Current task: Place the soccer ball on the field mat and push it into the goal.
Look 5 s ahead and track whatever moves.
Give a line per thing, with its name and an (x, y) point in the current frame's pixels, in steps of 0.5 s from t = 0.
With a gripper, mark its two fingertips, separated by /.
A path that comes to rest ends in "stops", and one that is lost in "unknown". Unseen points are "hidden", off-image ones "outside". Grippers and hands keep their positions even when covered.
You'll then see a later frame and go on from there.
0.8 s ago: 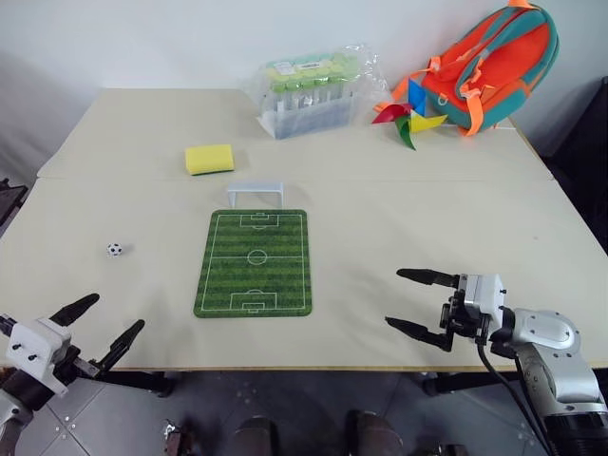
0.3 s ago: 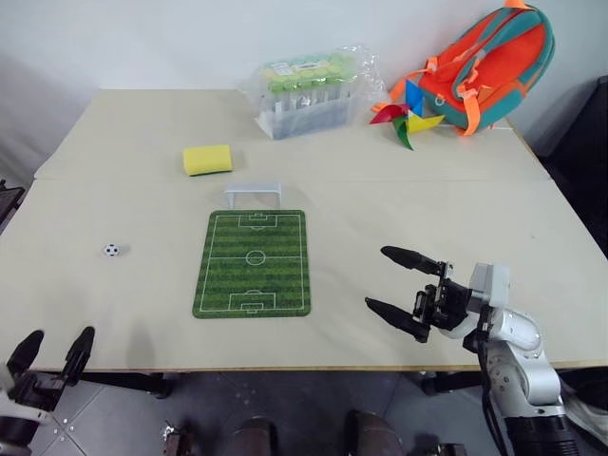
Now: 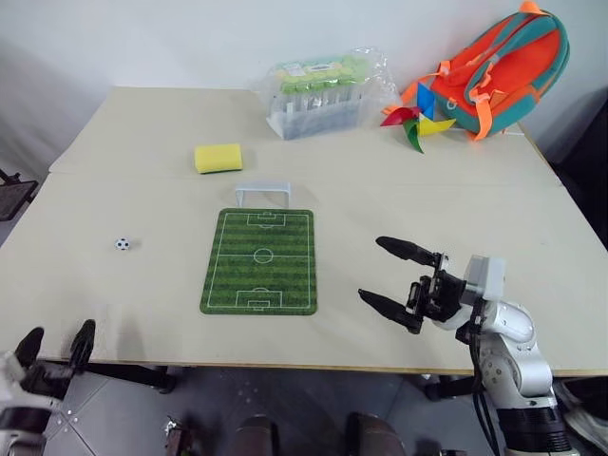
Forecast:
small black and white soccer ball: (123, 244) (105, 253) (111, 247) (192, 282) (251, 302) (255, 298) (256, 297) (262, 295) (259, 295) hidden (265, 193)
left gripper: (42, 328)/(93, 320) (85, 237)/(130, 237) (104, 238)/(129, 237) (196, 275)/(204, 285) (258, 294)/(261, 311) (256, 286)/(260, 307) (245, 277)/(252, 308) (234, 335)/(237, 349) (273, 311)/(274, 315) (271, 238)/(274, 243) (184, 266)/(188, 271)
right gripper: (376, 239)/(358, 290) (364, 241)/(348, 291) (366, 249)/(349, 297) (382, 281)/(377, 336) (387, 297)/(388, 358) (383, 296)/(381, 356) (379, 298)/(378, 357) (383, 281)/(378, 337) (384, 282)/(378, 336) (388, 272)/(371, 321) (417, 234)/(382, 268)

